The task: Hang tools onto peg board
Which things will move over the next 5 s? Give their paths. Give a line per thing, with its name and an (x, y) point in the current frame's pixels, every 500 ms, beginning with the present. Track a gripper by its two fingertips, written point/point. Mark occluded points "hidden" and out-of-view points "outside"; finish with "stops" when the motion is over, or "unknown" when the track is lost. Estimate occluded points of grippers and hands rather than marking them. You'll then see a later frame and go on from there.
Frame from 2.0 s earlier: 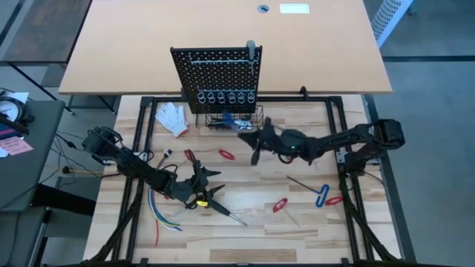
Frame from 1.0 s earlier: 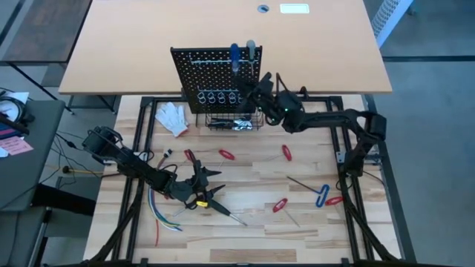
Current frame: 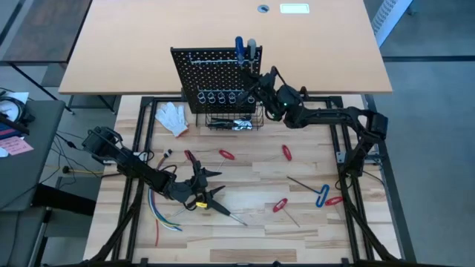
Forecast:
robot's left gripper: (222, 174)/(225, 186) (222, 174)/(225, 186) (222, 174)/(225, 186) (222, 174)/(226, 186) (222, 174)/(225, 186) (222, 175)/(225, 187) (222, 175)/(225, 187) (220, 174)/(224, 185) (219, 186)/(219, 198) (214, 202)/(212, 211) (217, 202)/(217, 207)
robot's right gripper: (241, 69)/(241, 69) (240, 71)/(241, 70) (236, 84)/(242, 78) (245, 82)/(245, 82) (239, 87)/(239, 87) (241, 79)/(241, 79) (241, 86)/(241, 86) (236, 142)/(236, 142) (240, 184)/(242, 176) (237, 212)/(236, 199) (243, 214)/(241, 201)

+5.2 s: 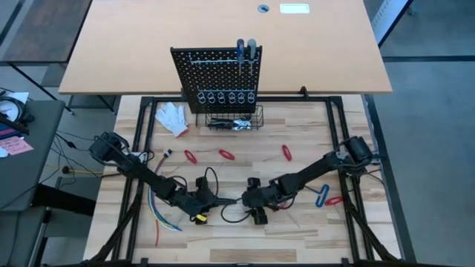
large black screwdriver: (225, 202) (225, 196) (225, 191) (225, 186) (226, 181) (223, 181) (221, 182) (221, 187) (221, 173) (219, 144) (222, 92)
robot's left gripper: (218, 198)/(218, 203) (216, 192)/(218, 200) (207, 184)/(210, 196) (207, 183)/(211, 195) (207, 183)/(211, 195) (207, 185)/(210, 196) (207, 185)/(211, 197) (207, 185)/(211, 197) (199, 182)/(204, 194) stops
robot's right gripper: (246, 212)/(244, 200) (244, 192)/(244, 191) (245, 183)/(245, 183) (250, 185)/(251, 178) (247, 184)/(247, 183) (242, 180)/(242, 180) (241, 181)/(241, 178) (238, 185)/(238, 181) (238, 176)/(238, 176) (233, 159)/(233, 159) (229, 108)/(229, 108)

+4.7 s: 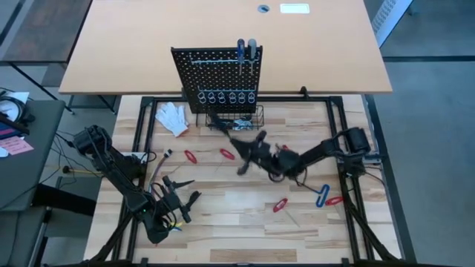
large black screwdriver: (220, 125) (223, 69) (231, 47) (228, 47) (227, 47) (229, 51) stops
robot's left gripper: (195, 181)/(201, 193) (195, 181)/(201, 193) (195, 181)/(201, 193) (195, 181)/(201, 193) (195, 181)/(201, 193) (195, 181)/(201, 193) (195, 181)/(201, 193) (195, 183)/(201, 195) (193, 205)/(195, 218) (179, 214)/(184, 224) (180, 217)/(182, 219)
robot's right gripper: (232, 141)/(232, 140) (229, 91)/(230, 91) (233, 69)/(234, 69) (232, 69)/(232, 69) (232, 69)/(232, 68) (229, 71)/(230, 71) (224, 83)/(231, 77) (222, 107)/(227, 99) (238, 182)/(238, 173) (240, 192)/(239, 184) (233, 181)/(234, 173)

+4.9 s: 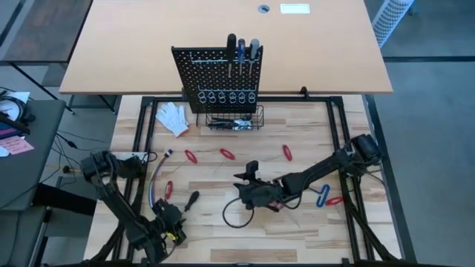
small black screwdriver: (189, 203) (199, 204) (218, 182) (216, 122) (203, 66) (198, 56) stops
robot's left gripper: (180, 215)/(183, 220) (192, 212)/(192, 212) (213, 191)/(213, 191) (216, 125)/(216, 125) (196, 69)/(196, 69) (202, 69)/(202, 69) (202, 73)/(207, 75) (193, 87)/(201, 91) (206, 127)/(208, 136) (203, 145)/(205, 154) (204, 152)/(206, 160)
robot's right gripper: (234, 183)/(234, 175) (240, 177)/(241, 170) (253, 174)/(255, 168) (271, 166)/(274, 161) (269, 167)/(272, 161) (269, 167)/(272, 162) (269, 167)/(272, 162) (269, 171)/(272, 166) (242, 188)/(243, 181) (235, 168)/(237, 158) (228, 158)/(231, 146)

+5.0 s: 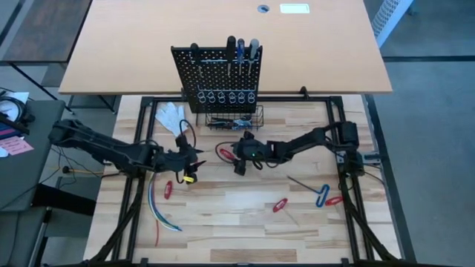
red T-handle hex key: (225, 157) (225, 157) (223, 159) (223, 165) stops
robot's left gripper: (204, 152)/(206, 160) (212, 156)/(213, 165) (214, 157)/(215, 166) (216, 154)/(217, 164) (218, 155)/(220, 165) (219, 159)/(220, 168) stops
robot's right gripper: (228, 158)/(231, 146) (227, 161)/(228, 150) (227, 160)/(228, 156) (227, 165)/(227, 161) (224, 163)/(224, 159) (221, 166)/(221, 162) (222, 166)/(222, 160) (228, 166)/(228, 156) (225, 171)/(225, 162) (225, 167)/(225, 162) (225, 165)/(225, 163)

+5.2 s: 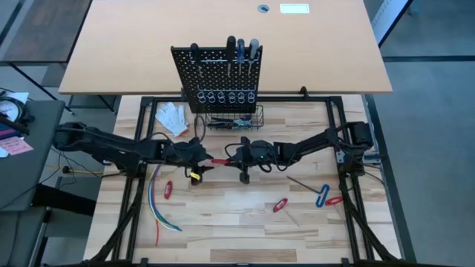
red T-handle hex key: (220, 162) (223, 138) (241, 99) (253, 86) (250, 88) (251, 91) (252, 95) stops
red T-handle hex key: (285, 154) (285, 154) (285, 154) (285, 154) (285, 154) hidden hidden hidden hidden (280, 155) (262, 155)
robot's left gripper: (213, 158)/(214, 167) (198, 152)/(200, 161) (195, 151)/(197, 160) (195, 152)/(197, 161) (195, 152)/(197, 161) (195, 152)/(197, 161) (195, 152)/(197, 161) (195, 152)/(197, 161) (197, 150)/(199, 159) (197, 150)/(199, 159) (205, 153)/(205, 163)
robot's right gripper: (226, 163)/(226, 161) (230, 150)/(230, 147) (247, 103)/(247, 101) (261, 88)/(262, 86) (258, 91)/(258, 89) (254, 99)/(255, 96) (269, 113)/(272, 103) (285, 152)/(290, 143) (286, 157)/(292, 150) (284, 159)/(287, 155) (266, 157)/(267, 153)

